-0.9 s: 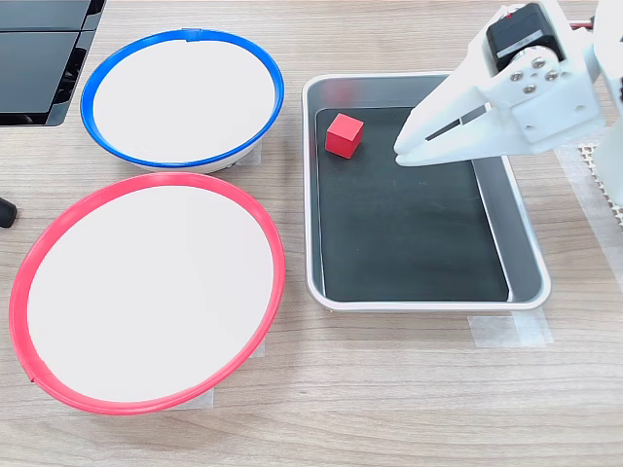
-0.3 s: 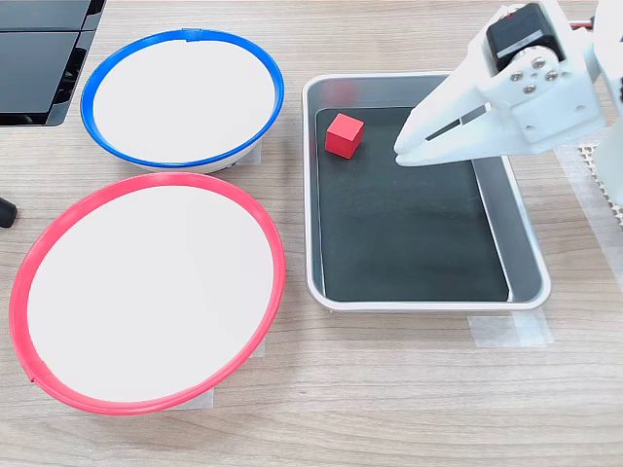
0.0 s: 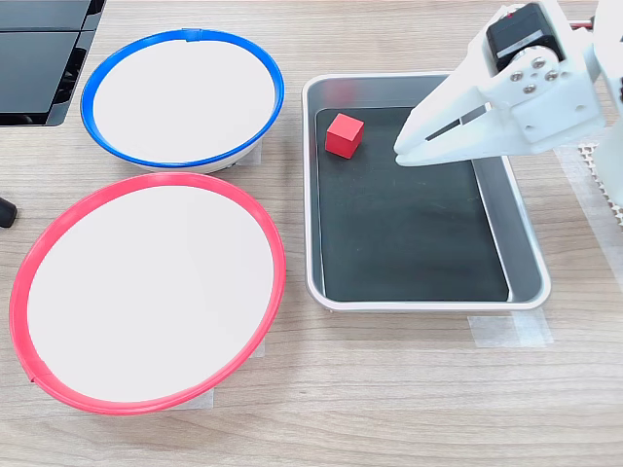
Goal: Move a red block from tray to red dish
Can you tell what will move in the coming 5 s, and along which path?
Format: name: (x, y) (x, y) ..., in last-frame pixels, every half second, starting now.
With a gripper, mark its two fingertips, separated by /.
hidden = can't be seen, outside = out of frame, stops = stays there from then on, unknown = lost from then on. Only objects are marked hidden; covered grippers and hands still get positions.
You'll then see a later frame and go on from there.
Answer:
red block: (345, 135) (345, 135) (345, 135) (345, 135) (359, 134) (394, 132) (325, 178) (229, 236) (133, 294) stops
white robot gripper: (397, 161)/(395, 150) (397, 161)/(395, 150) (395, 87)/(389, 79) (366, 116)/(353, 124) (362, 135)/(345, 148) (395, 136)/(380, 142) (347, 137)/(333, 131) (280, 137)/(266, 118) (212, 137)/(200, 105) (284, 151)/(276, 127) (356, 164)/(352, 148)

